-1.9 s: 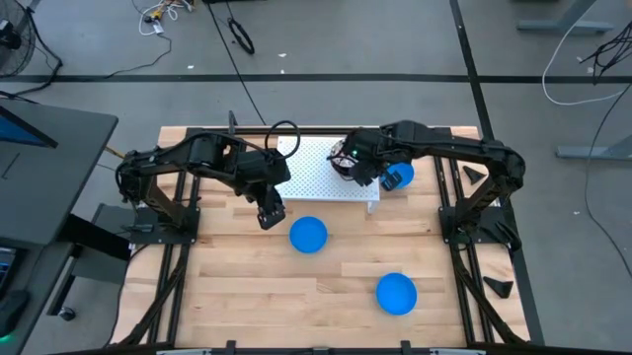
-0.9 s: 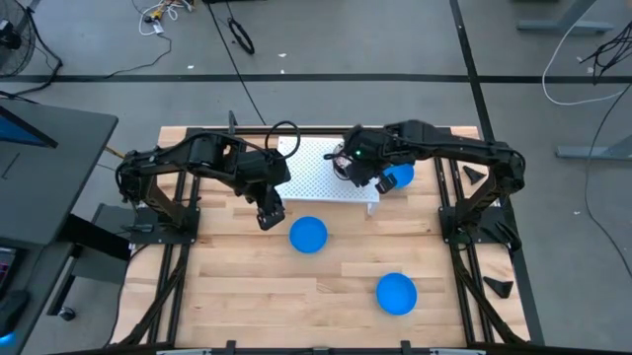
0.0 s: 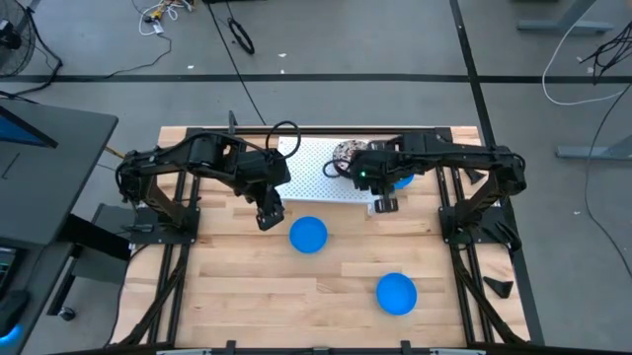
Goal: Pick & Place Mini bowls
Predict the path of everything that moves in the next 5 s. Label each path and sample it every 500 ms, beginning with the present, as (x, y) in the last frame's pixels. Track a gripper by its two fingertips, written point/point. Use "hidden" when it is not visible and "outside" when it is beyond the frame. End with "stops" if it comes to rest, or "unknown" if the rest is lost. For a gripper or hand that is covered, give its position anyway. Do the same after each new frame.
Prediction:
robot's left gripper: (279, 197)/(283, 209) (278, 197)/(283, 209) (278, 199)/(282, 211) (278, 200)/(282, 212) (279, 200)/(282, 213) (279, 200)/(282, 212) (279, 200)/(282, 212) (287, 199)/(291, 211) (316, 192)/(319, 204) (332, 185)/(335, 197) (333, 184)/(335, 196)
robot's right gripper: (372, 186)/(372, 179) (379, 217)/(382, 212) (383, 235)/(388, 231) (398, 260)/(409, 252) (404, 280)/(413, 272) (401, 288)/(409, 280) (403, 289)/(407, 286) (404, 291)/(404, 290) stops

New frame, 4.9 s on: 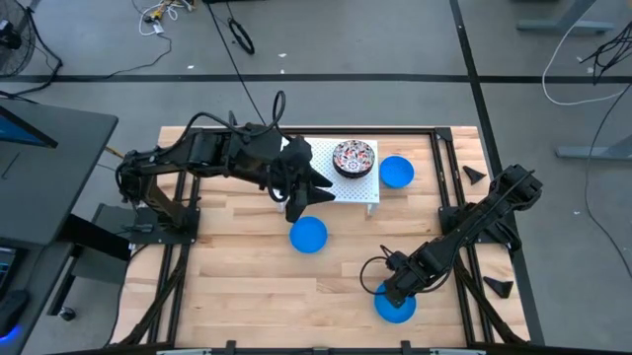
blue mini bowl: (395, 303) (394, 303) (390, 299) (382, 288) (371, 275) (356, 260) (339, 244) (334, 246) (331, 246) (328, 245) (326, 244)
robot's left gripper: (333, 184)/(335, 196) (333, 184)/(335, 196) (333, 184)/(335, 196) (340, 180)/(342, 192) (324, 217)/(321, 229) (307, 230)/(302, 245) (309, 230)/(301, 245) (311, 235)/(302, 249) (318, 238)/(308, 251) (316, 249)/(305, 260) (308, 261)/(308, 262)
robot's right gripper: (406, 291)/(406, 291) (406, 291)/(406, 291) (401, 286)/(401, 286) (390, 272)/(390, 272) (374, 260)/(374, 260) (369, 253)/(369, 253) (346, 239)/(346, 239) (342, 240)/(342, 240) (338, 241)/(338, 241) (335, 240)/(335, 240) (332, 241)/(333, 240)

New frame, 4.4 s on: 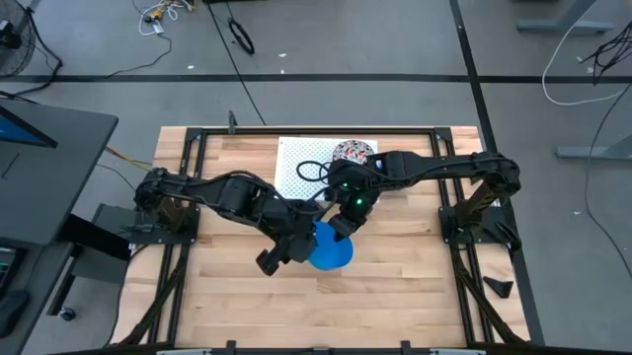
blue mini bowl: (329, 246) (326, 244) (320, 240) (300, 225) (288, 190) (287, 155) (295, 146) (301, 144) (302, 154) (299, 159) (299, 159)
robot's left gripper: (316, 247)/(306, 259) (309, 259)/(308, 260) (304, 258)/(303, 258) (290, 242)/(290, 242) (284, 209)/(284, 210) (283, 175)/(283, 175) (283, 157)/(283, 158) (291, 158)/(291, 158) (296, 172)/(296, 173) (296, 175)/(294, 181) (303, 161)/(302, 169)
robot's right gripper: (335, 240)/(335, 240) (335, 241)/(335, 241) (329, 230)/(332, 227) (324, 190)/(327, 187) (347, 179)/(348, 170) (362, 206)/(362, 195) (364, 224)/(364, 211) (367, 234)/(367, 222) stops

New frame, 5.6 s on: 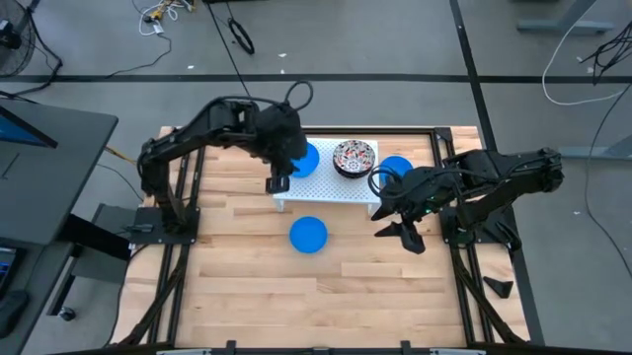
robot's left gripper: (299, 160)/(298, 170) (301, 188)/(297, 204) (298, 214)/(295, 231) (296, 222)/(294, 239) (297, 218)/(295, 235) (297, 218)/(296, 235) (297, 217)/(296, 234) stops
robot's right gripper: (375, 236)/(372, 221) (394, 238)/(391, 224) (407, 236)/(406, 222) (400, 201)/(408, 184) (403, 158)/(417, 148) (409, 135)/(425, 130) (400, 140)/(416, 138) (413, 161)/(429, 162) (404, 174)/(419, 178) (406, 184)/(419, 188) (412, 189)/(413, 190)

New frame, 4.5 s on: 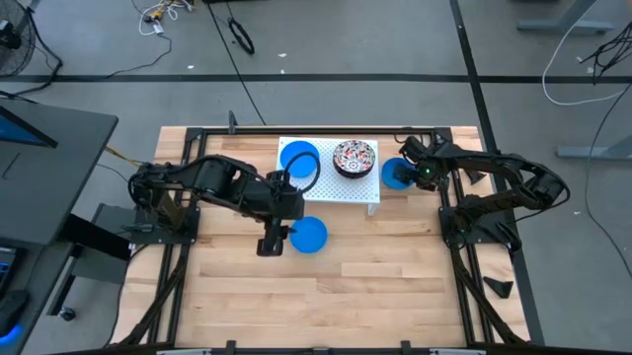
blue mini bowl: (398, 174) (399, 183) (408, 180) (407, 167) (383, 171) (352, 187) (329, 200) (323, 212) (323, 224) (323, 227) (309, 216)
robot's left gripper: (297, 214)/(295, 230) (297, 212)/(296, 229) (301, 212)/(299, 229) (309, 212)/(306, 230) (314, 207)/(310, 224) (306, 207)/(301, 224) (307, 207)/(300, 224) (305, 215)/(298, 231) (307, 225)/(298, 240) (302, 241)/(301, 242) (295, 238)/(295, 239)
robot's right gripper: (406, 184)/(419, 188) (412, 189)/(413, 190) (420, 184)/(420, 184) (424, 162)/(424, 162) (393, 167)/(393, 167) (357, 180)/(357, 180) (334, 192)/(334, 192) (330, 205)/(330, 205) (328, 217)/(328, 217) (326, 218)/(326, 217) (332, 210)/(334, 204)

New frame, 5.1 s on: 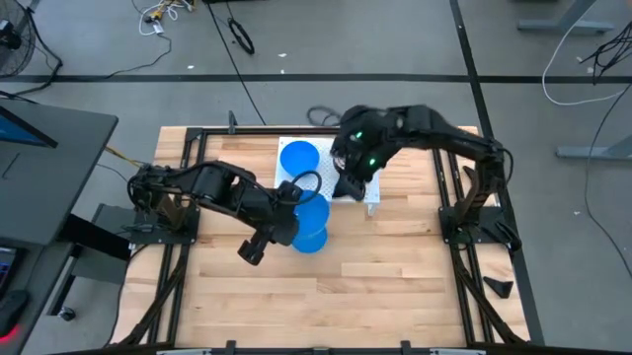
blue mini bowl: (306, 213) (291, 188) (296, 166) (297, 147) (302, 146) (300, 154) stops
robot's left gripper: (292, 234)/(292, 234) (289, 209)/(289, 209) (293, 188)/(293, 188) (295, 163)/(294, 164) (300, 164)/(300, 165) (300, 170)/(300, 170) (298, 166)/(297, 173) (300, 166)/(299, 172) (299, 183)/(298, 191) (296, 199)/(296, 212) (299, 205)/(302, 217)
robot's right gripper: (332, 198)/(336, 189) (353, 147)/(361, 137) (366, 137)/(373, 125) (368, 137)/(374, 124) (368, 137)/(374, 124) (369, 138)/(374, 125) (368, 138)/(374, 124) (368, 137)/(374, 124) (368, 137)/(374, 124) (373, 153)/(377, 139) (373, 177)/(376, 164)

